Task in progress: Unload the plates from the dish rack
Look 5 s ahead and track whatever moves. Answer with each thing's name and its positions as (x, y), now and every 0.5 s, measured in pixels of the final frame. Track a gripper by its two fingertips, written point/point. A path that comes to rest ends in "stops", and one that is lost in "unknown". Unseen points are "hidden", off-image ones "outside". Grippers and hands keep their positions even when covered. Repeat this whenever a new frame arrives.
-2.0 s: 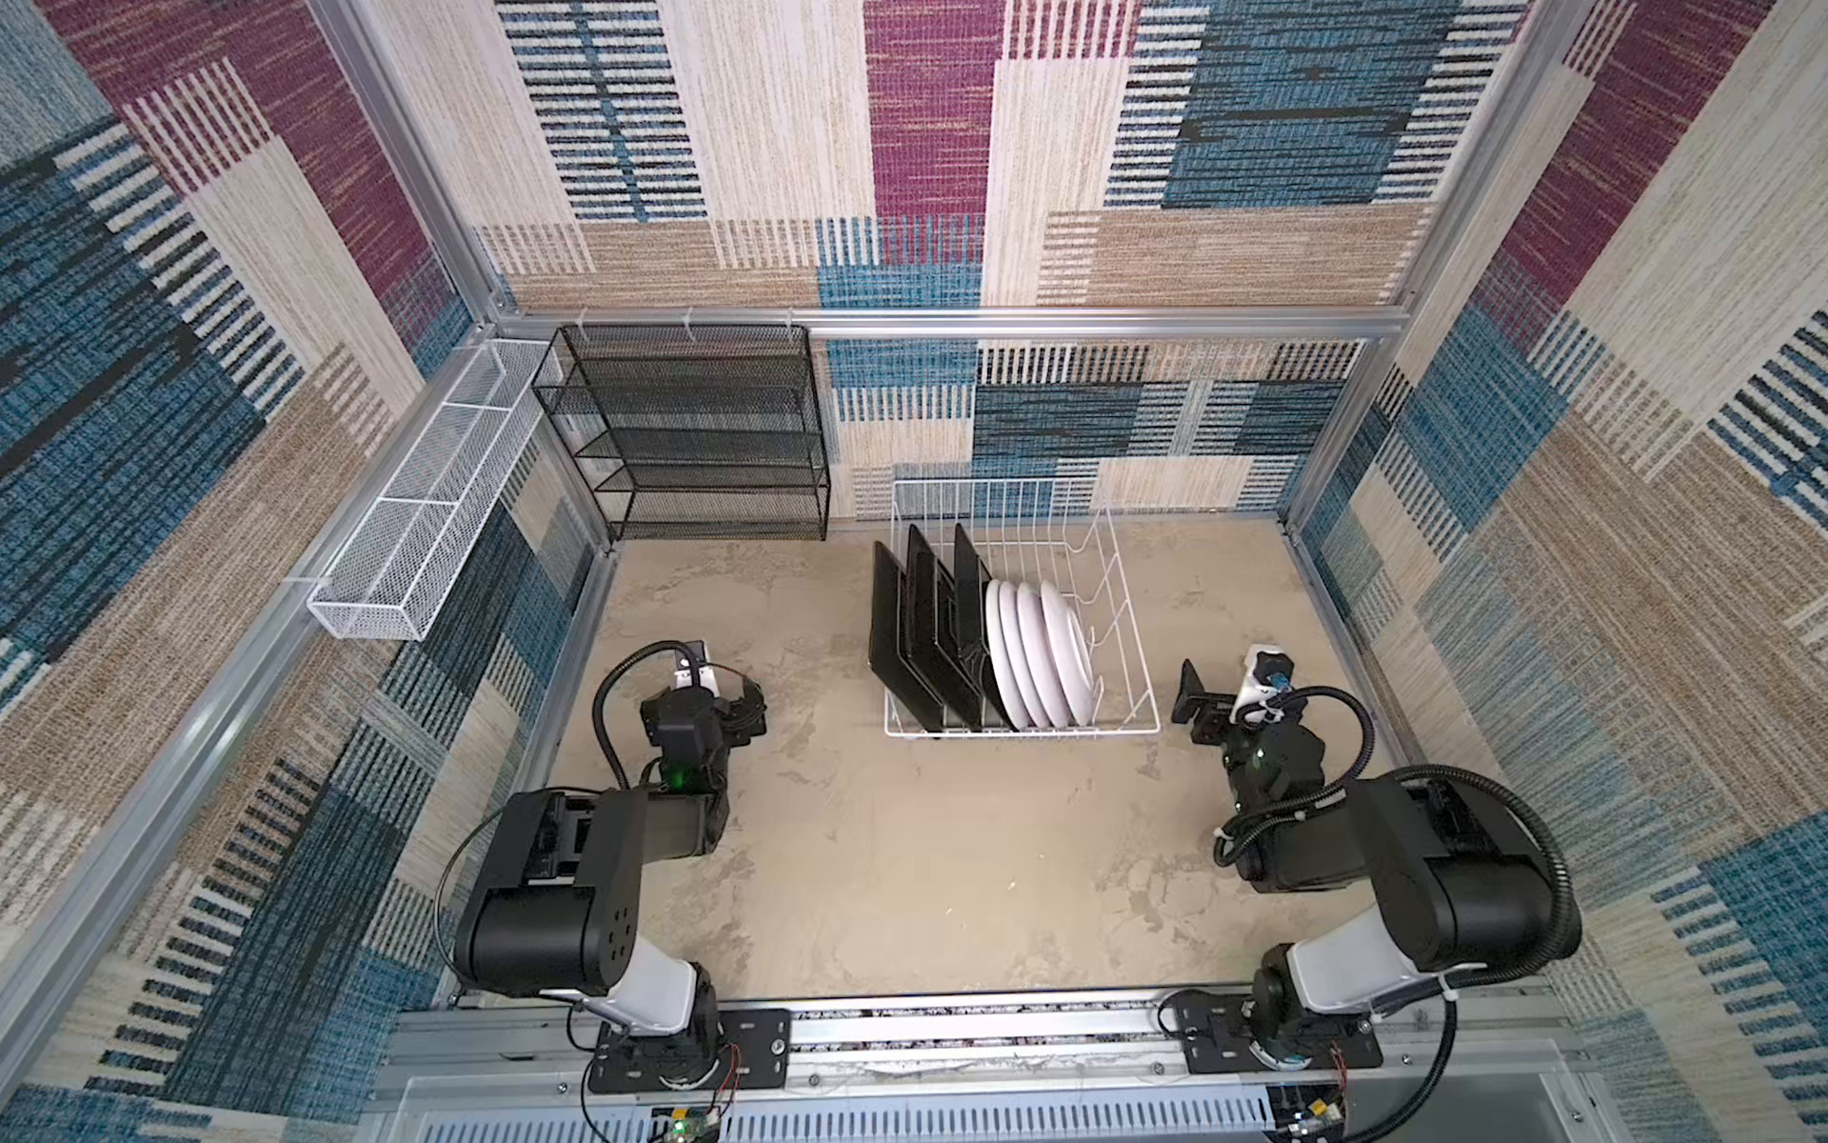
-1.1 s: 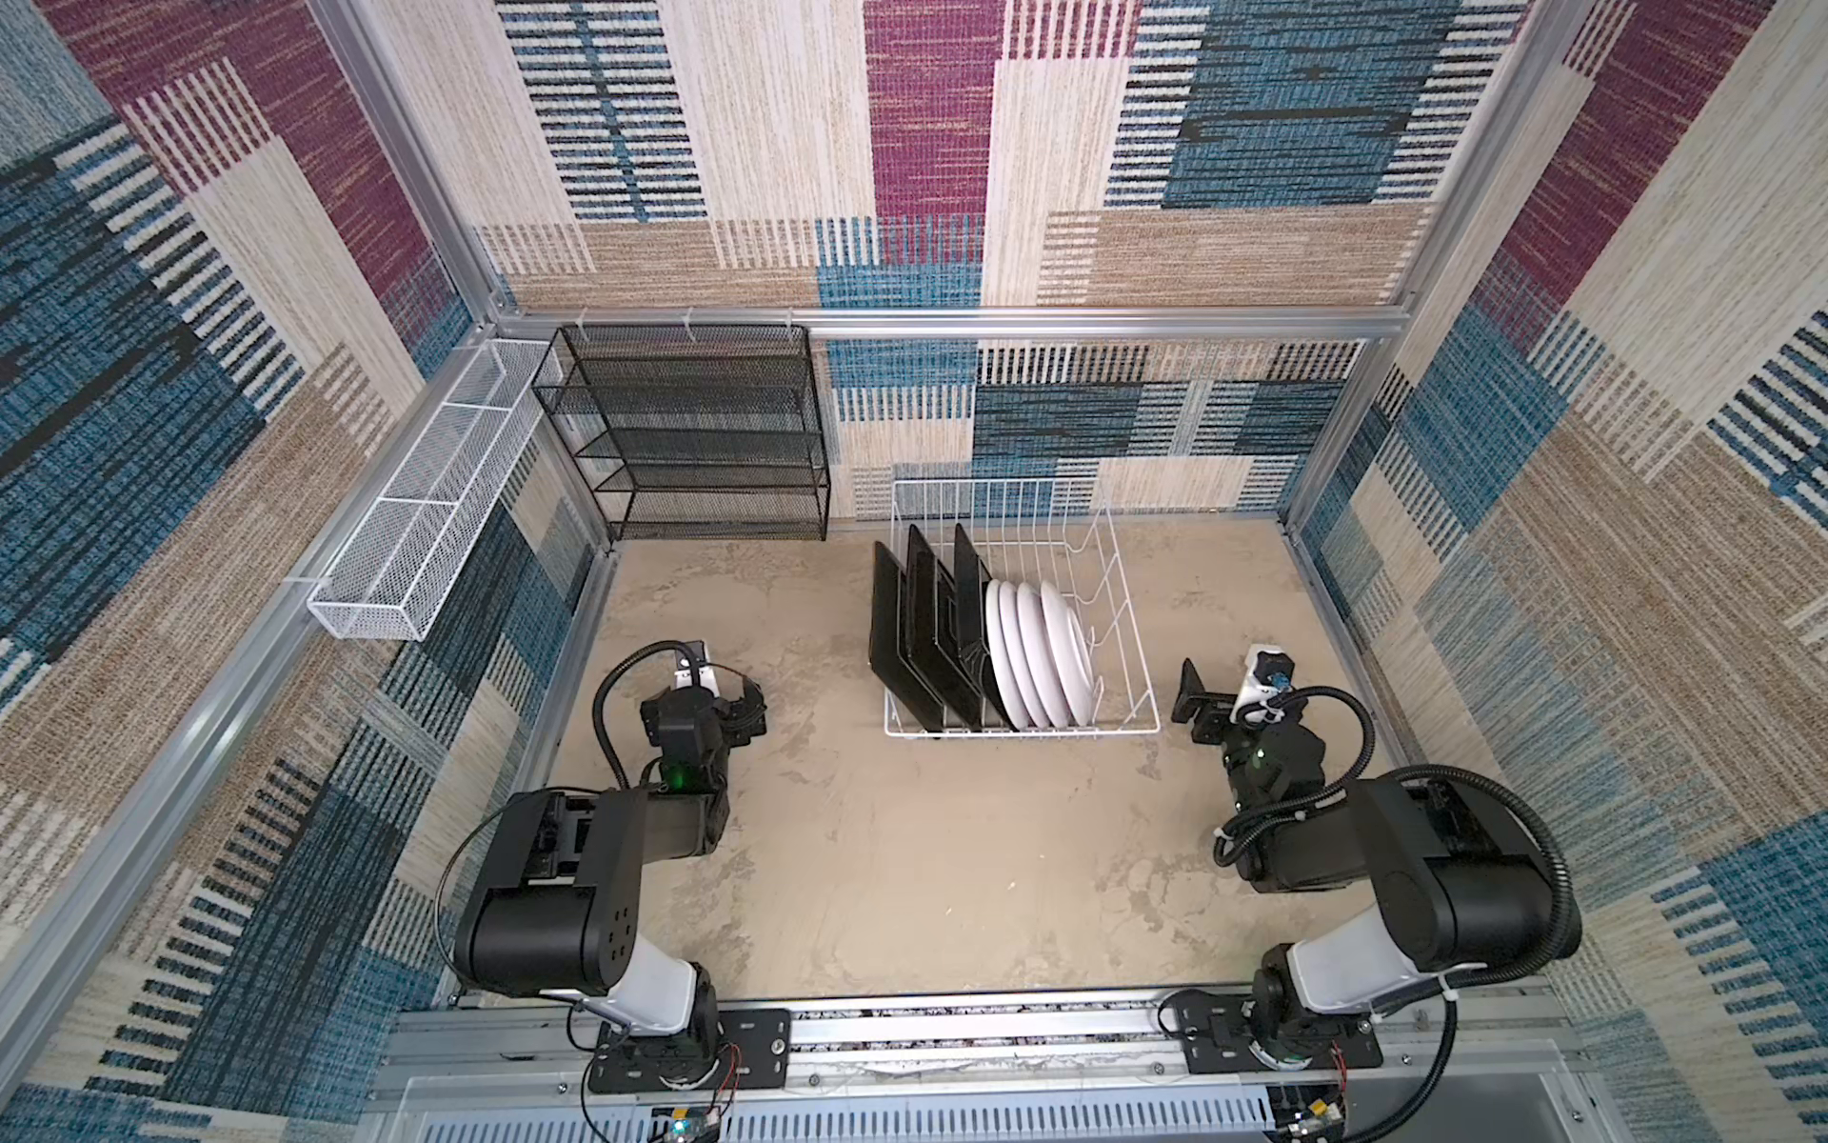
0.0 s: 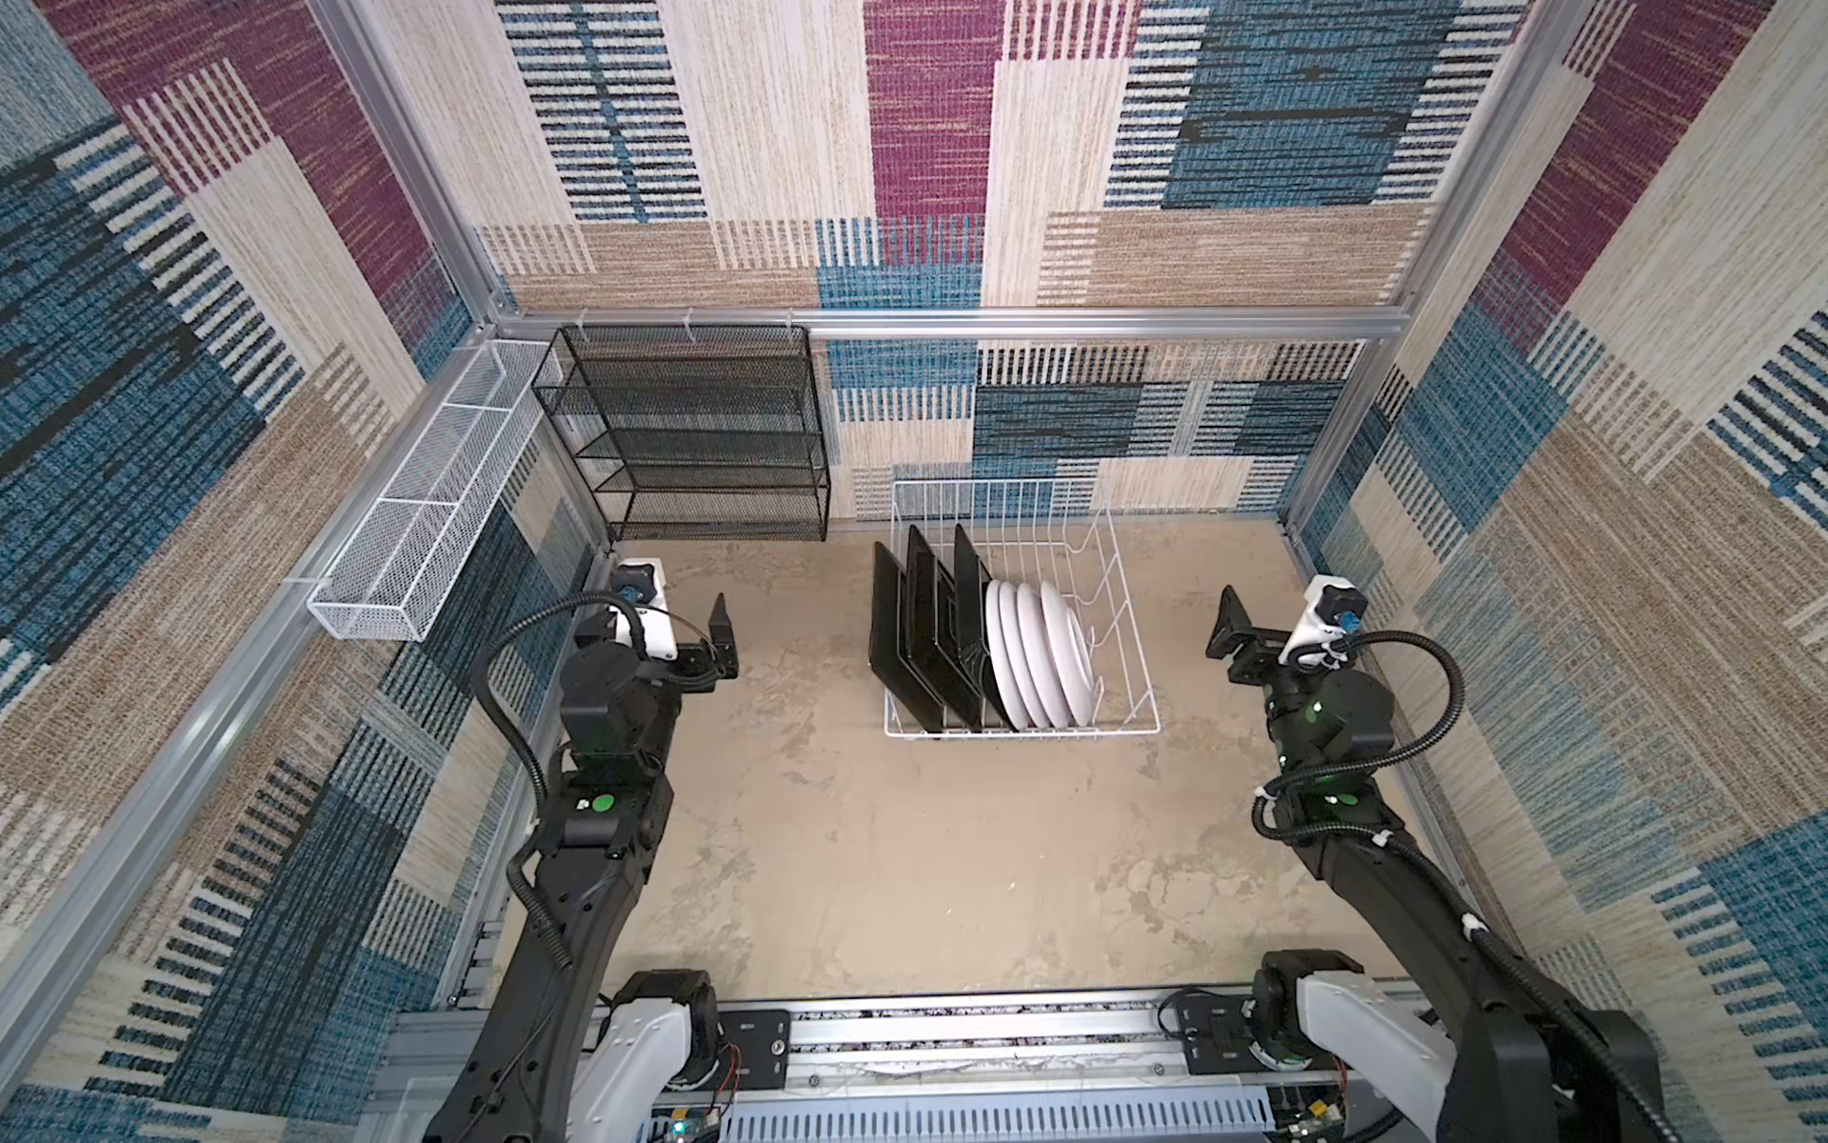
robot's left gripper: (628, 601)/(719, 599) (728, 565)/(798, 562) (815, 605)/(871, 596) (852, 610)/(892, 601) (876, 627)/(909, 619) (889, 636)/(918, 629) (900, 633)/(921, 628) (903, 631)/(915, 627) (904, 632)/(913, 629) (903, 626)/(912, 623) (899, 618)/(907, 615)
robot's right gripper: (1228, 589)/(1311, 600) (1179, 547)/(1253, 536) (1128, 577)/(1178, 555) (1106, 596)/(1150, 572) (1086, 617)/(1127, 593) (1079, 626)/(1119, 604) (1079, 622)/(1121, 598) stops

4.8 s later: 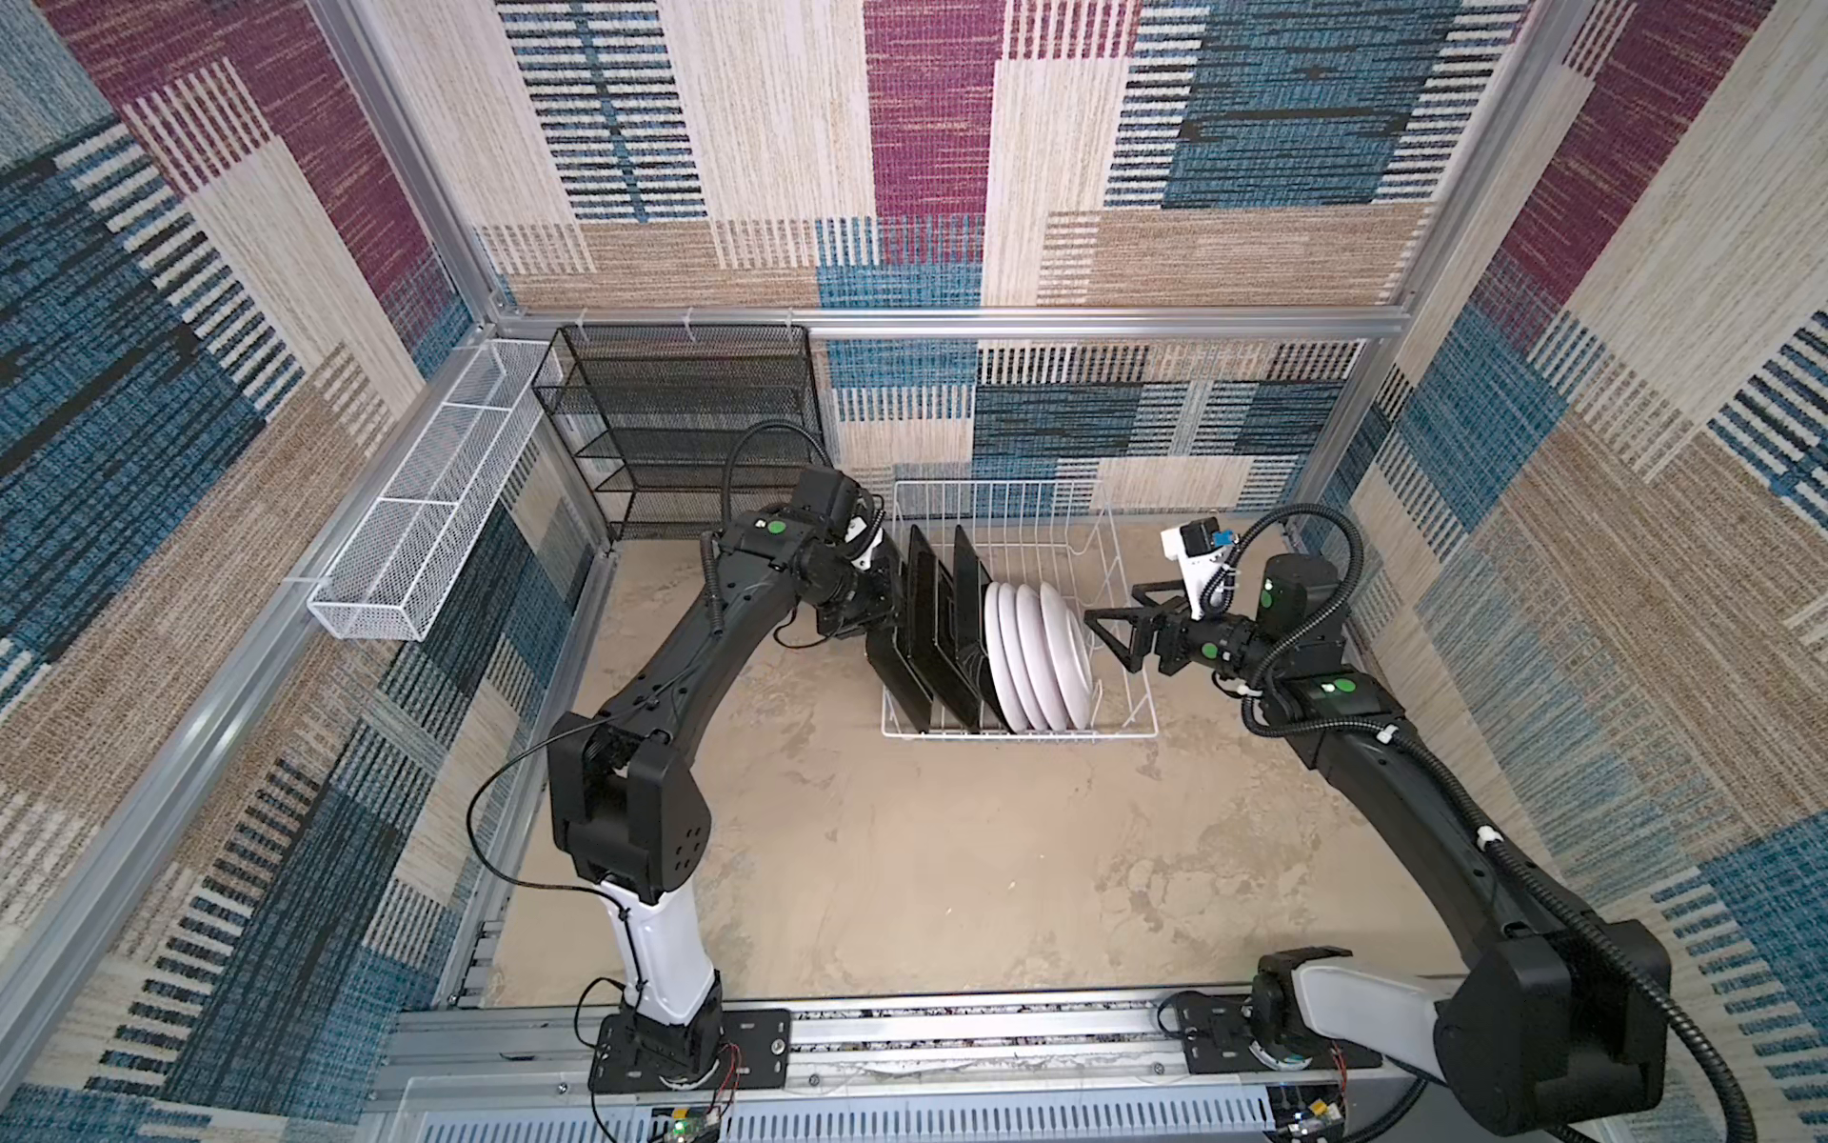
black square plate: (900, 632) (894, 620) (874, 606) (874, 586) (874, 566) (888, 563) (923, 546) (939, 567) stops
robot's left gripper: (901, 621)/(910, 618) (895, 608)/(904, 605) (873, 595)/(883, 592) (846, 566)/(856, 565) (840, 541)/(851, 544) (871, 578)/(879, 587) (900, 581)/(904, 592) (919, 600)/(921, 611) (924, 606)/(925, 616) (923, 605)/(924, 614) (908, 567)/(927, 632)
robot's right gripper: (1086, 615)/(1132, 592) (1088, 610)/(1133, 587) (1088, 606)/(1133, 584) (1086, 590)/(1124, 577) (1072, 544)/(1099, 556) (1053, 516)/(1074, 546) (1010, 518)/(1034, 553) (991, 541)/(1013, 571) (981, 563)/(993, 580) (985, 565)/(987, 570) (980, 547)/(983, 553)

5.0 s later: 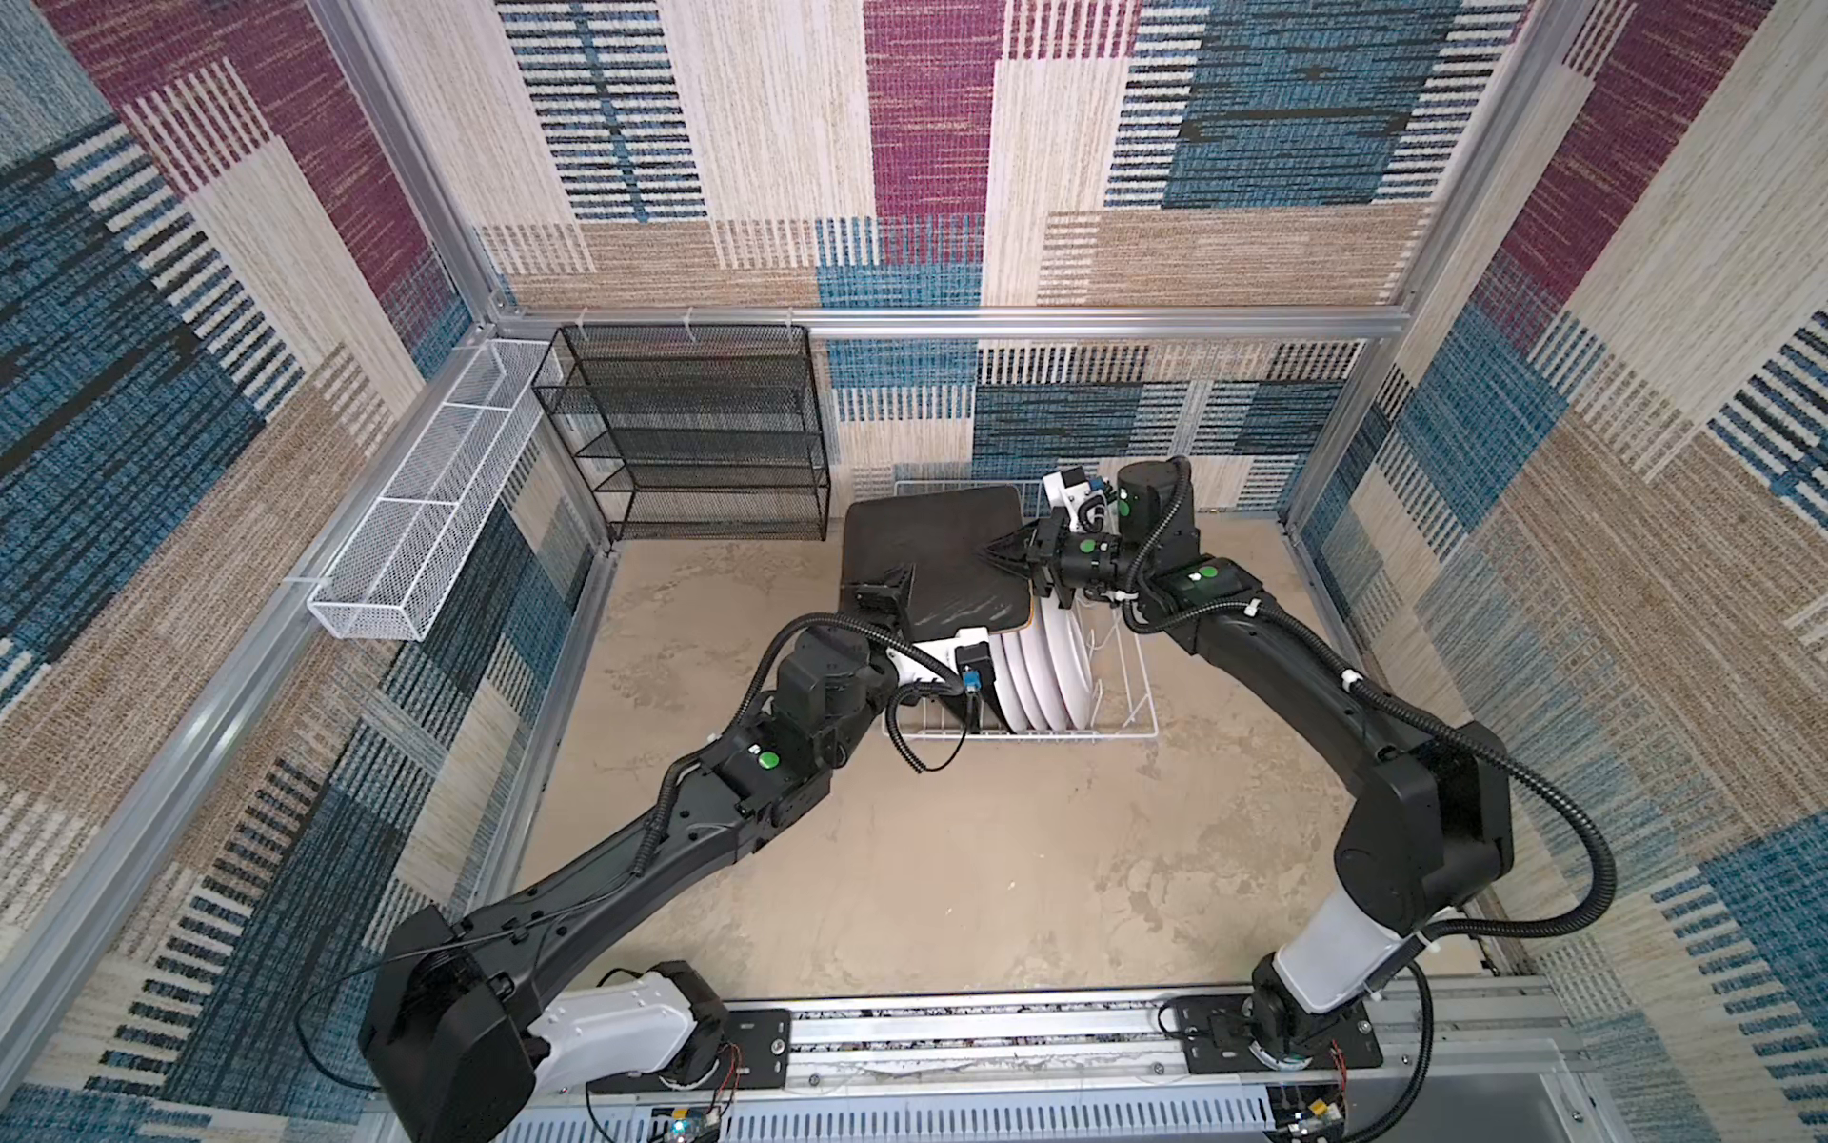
black square plate: (934, 563) (965, 500) (980, 510) (978, 521) (970, 525) (965, 531) stops
robot's left gripper: (908, 567)/(927, 632) (861, 566)/(918, 643) (787, 498)/(874, 525) (814, 542)/(874, 521) (869, 550)/(912, 524) (909, 552)/(935, 528) (922, 557)/(941, 538) (918, 564)/(937, 546) (909, 560)/(919, 550) stops
robot's right gripper: (980, 547)/(983, 553) (1013, 490)/(1016, 497) (1028, 495)/(1031, 501) (1025, 510)/(1027, 516) (1018, 508)/(1020, 513) (1008, 516)/(1010, 521) (1002, 520)/(1004, 525) (1000, 521)/(1001, 526) stops

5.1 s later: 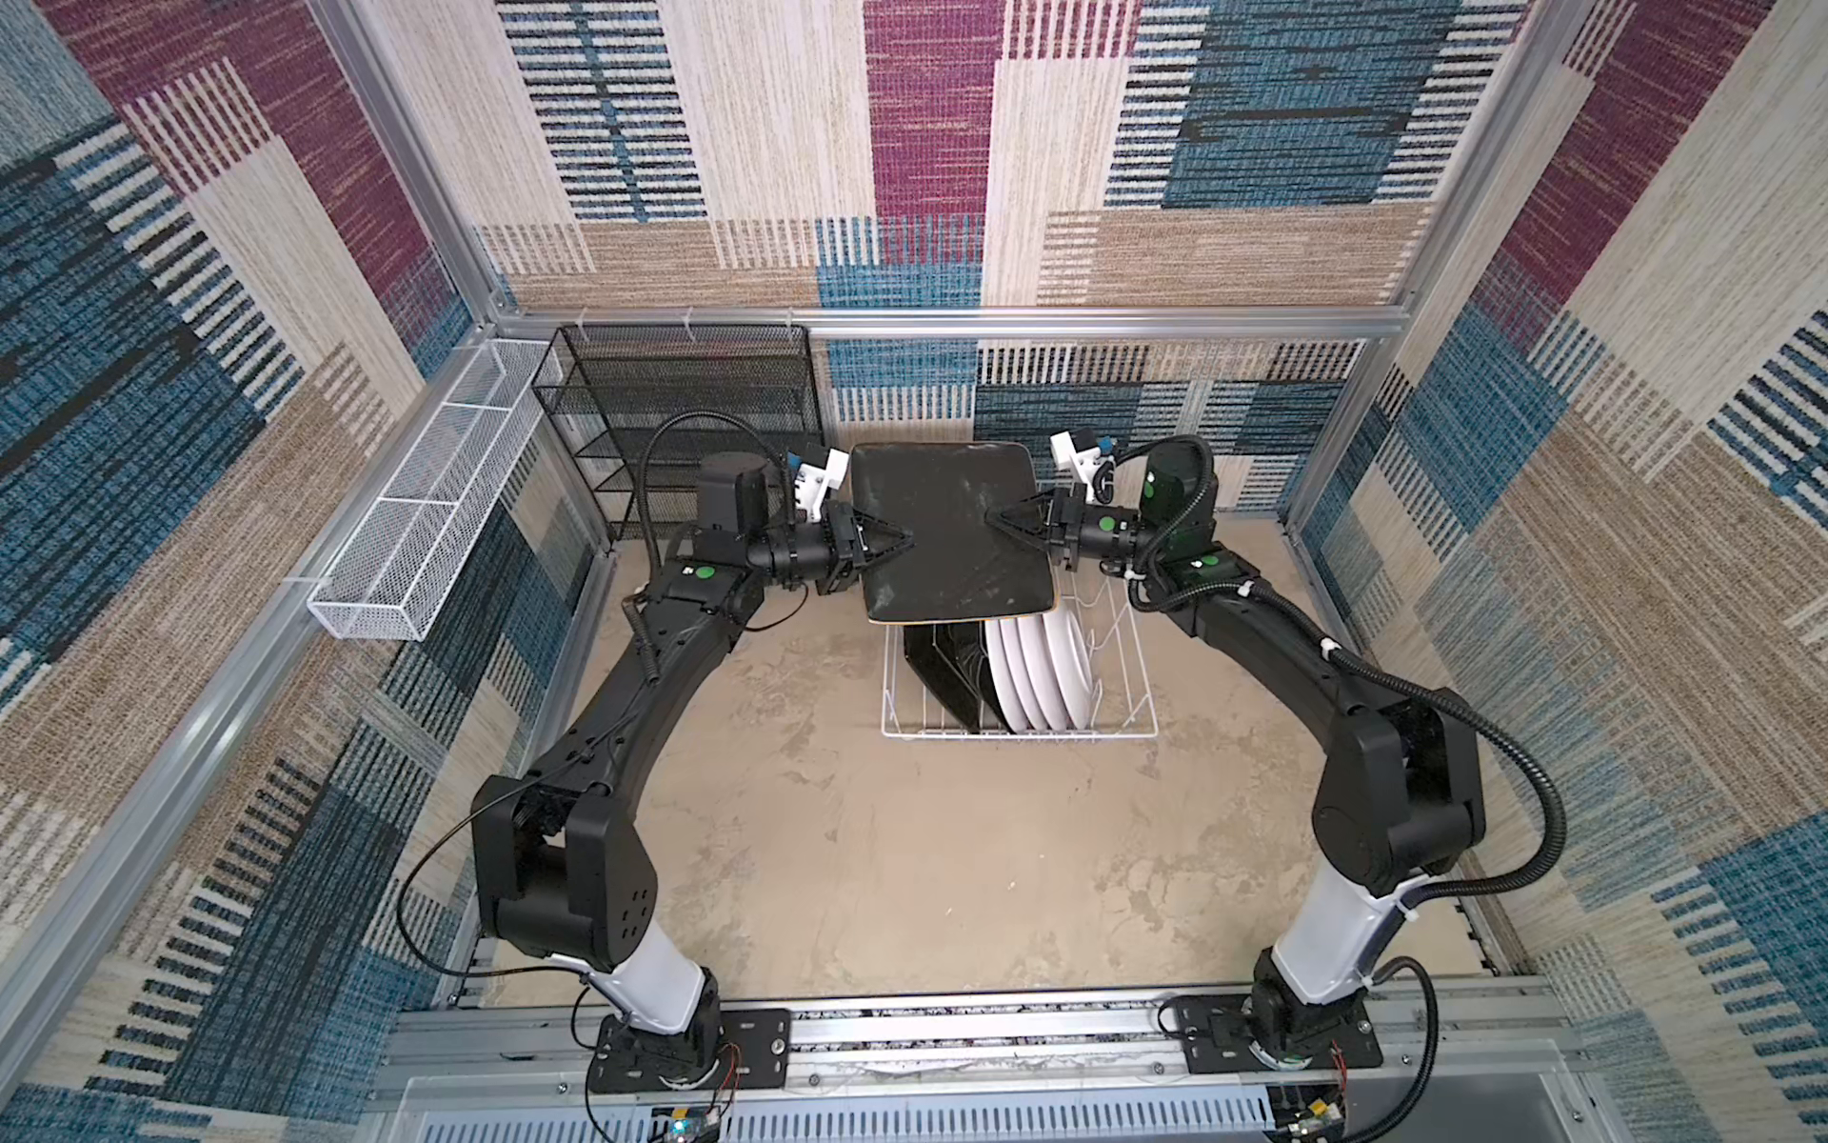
black square plate: (951, 531) (954, 534) (925, 523) (823, 547) (778, 584) (770, 628) (769, 653) (770, 659) stops
robot's left gripper: (914, 542)/(918, 537) (913, 543)/(917, 539) (881, 528)/(886, 525) (791, 543)/(799, 541) (727, 590)/(737, 588) (736, 633)/(746, 631) (744, 652)/(752, 650) (740, 659)/(747, 657) (749, 665)/(756, 662) (750, 664)/(756, 661) (732, 676)/(747, 669)
robot's right gripper: (988, 515)/(990, 522) (999, 498)/(1006, 519) (1032, 497)/(1066, 498) (1040, 582)/(1094, 528) (1030, 595)/(1088, 534) (1027, 601)/(1086, 544) (1029, 599)/(1090, 544) (1033, 600)/(1095, 546) (1022, 622)/(1077, 564) (1020, 632)/(1071, 574) (1021, 638)/(1072, 581)

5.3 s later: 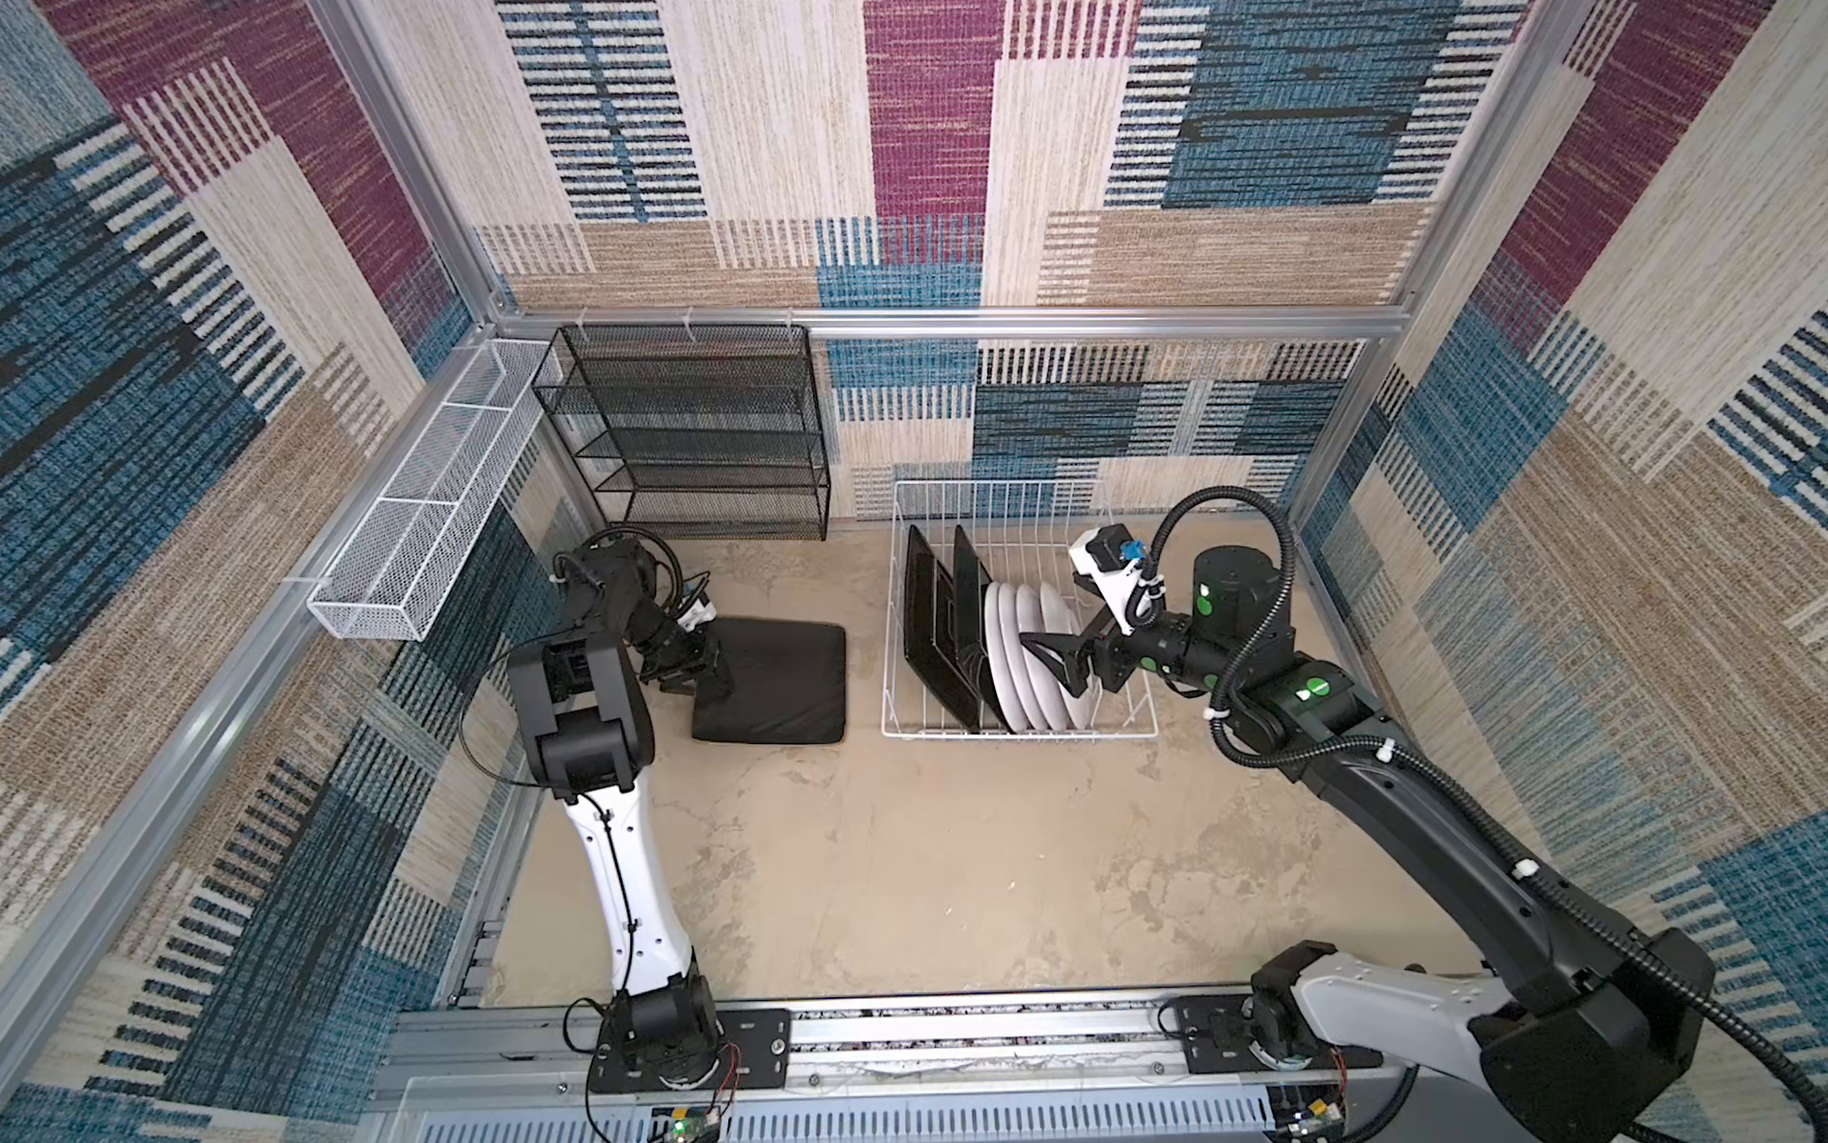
robot's left gripper: (713, 693)/(735, 686) (693, 693)/(725, 683) (684, 616)/(734, 607) (762, 611)/(820, 605) (845, 618)/(896, 611) (894, 610)/(935, 602) (916, 615)/(948, 609) (920, 628)/(948, 624) (934, 628)/(948, 625) stops

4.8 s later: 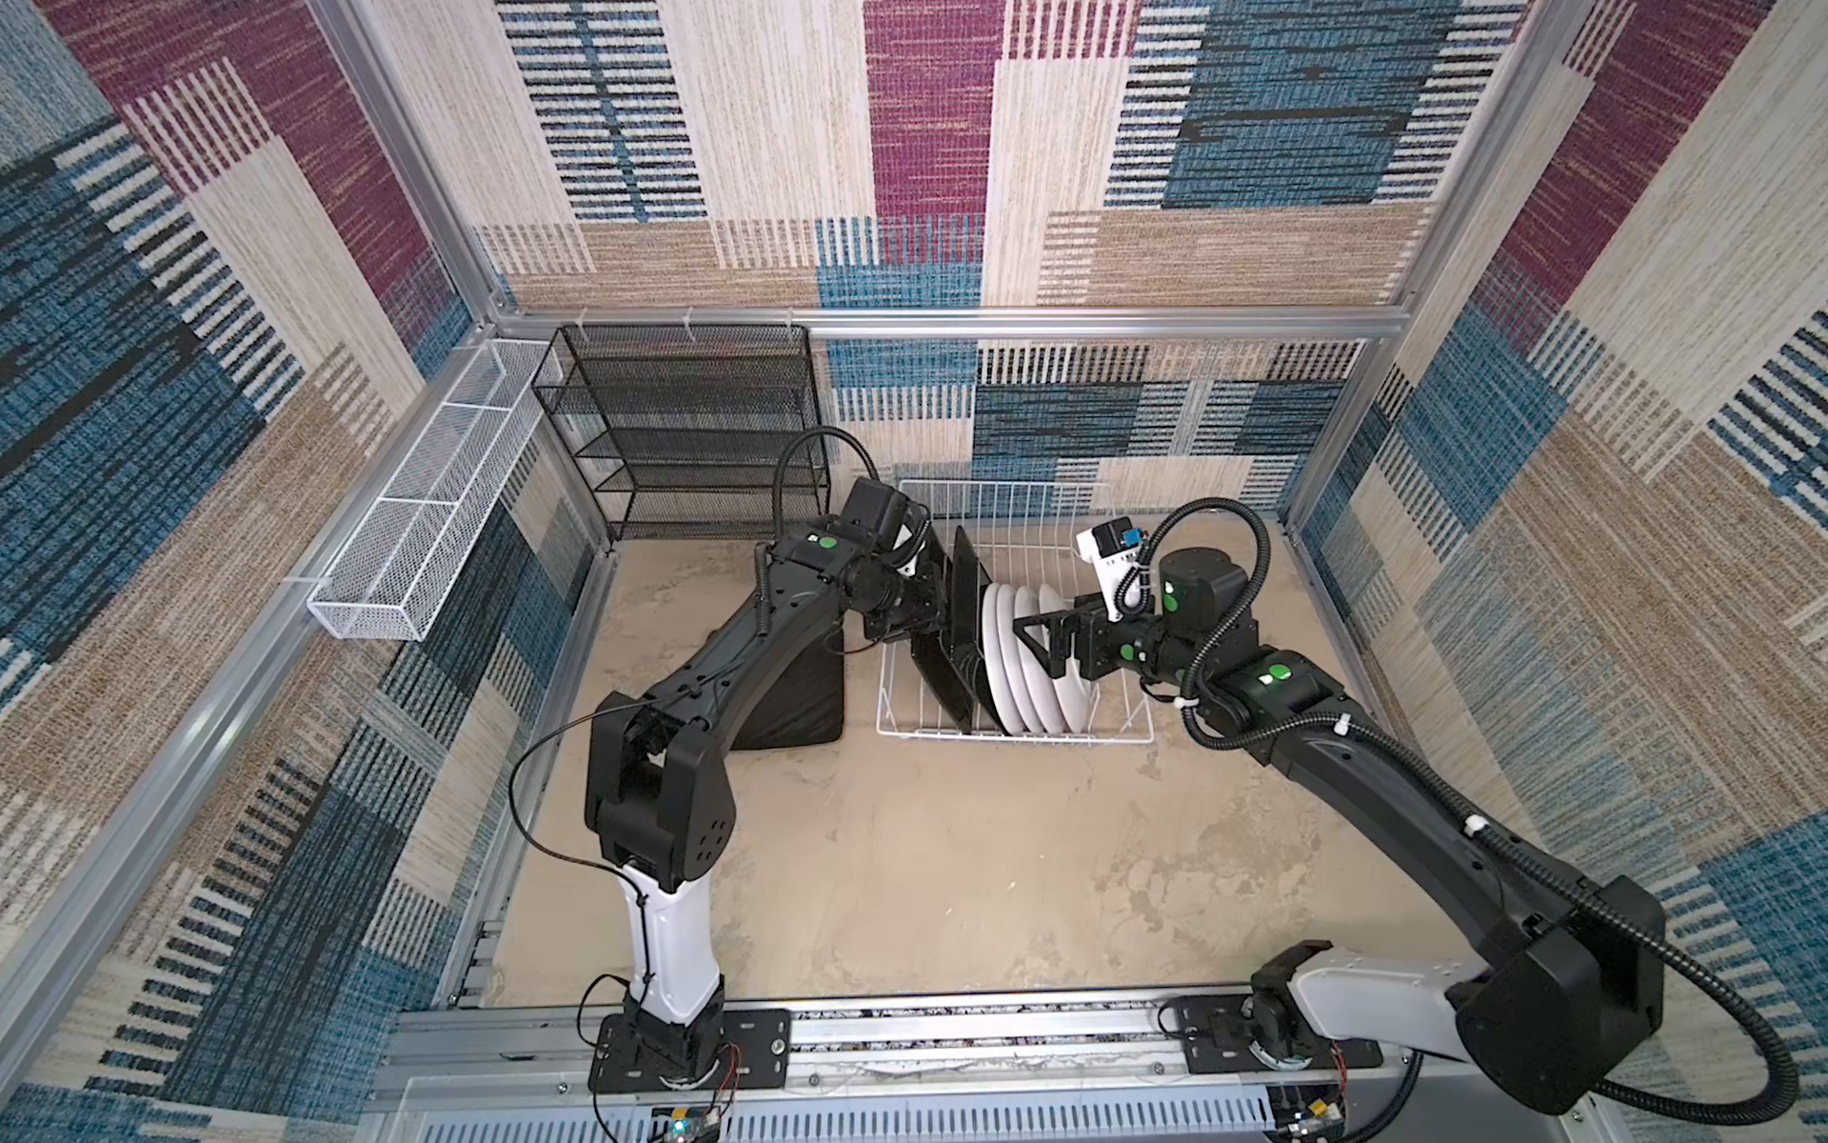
floral square plate with black underside: (940, 629) (934, 629) (925, 620) (910, 603) (894, 594) (865, 563) (840, 554) (862, 569) (899, 567) (925, 563) (931, 565)
robot's left gripper: (944, 626)/(952, 624) (936, 630)/(945, 627) (929, 620)/(938, 617) (908, 609)/(918, 606) (890, 601)/(900, 598) (863, 577)/(874, 575) (834, 581)/(845, 584) (835, 574)/(846, 580) (870, 605)/(876, 615) (899, 603)/(903, 614) (907, 603)/(910, 613)
robot's right gripper: (1015, 625)/(1073, 604) (1015, 626)/(1073, 606) (1014, 623)/(1073, 603) (1015, 622)/(1073, 603) (1018, 618)/(1077, 600) (1015, 609)/(1073, 592) (1000, 577)/(1052, 567) (1006, 525)/(1044, 538) (991, 495)/(1020, 523) (967, 521)/(993, 549) (968, 549)/(982, 564)

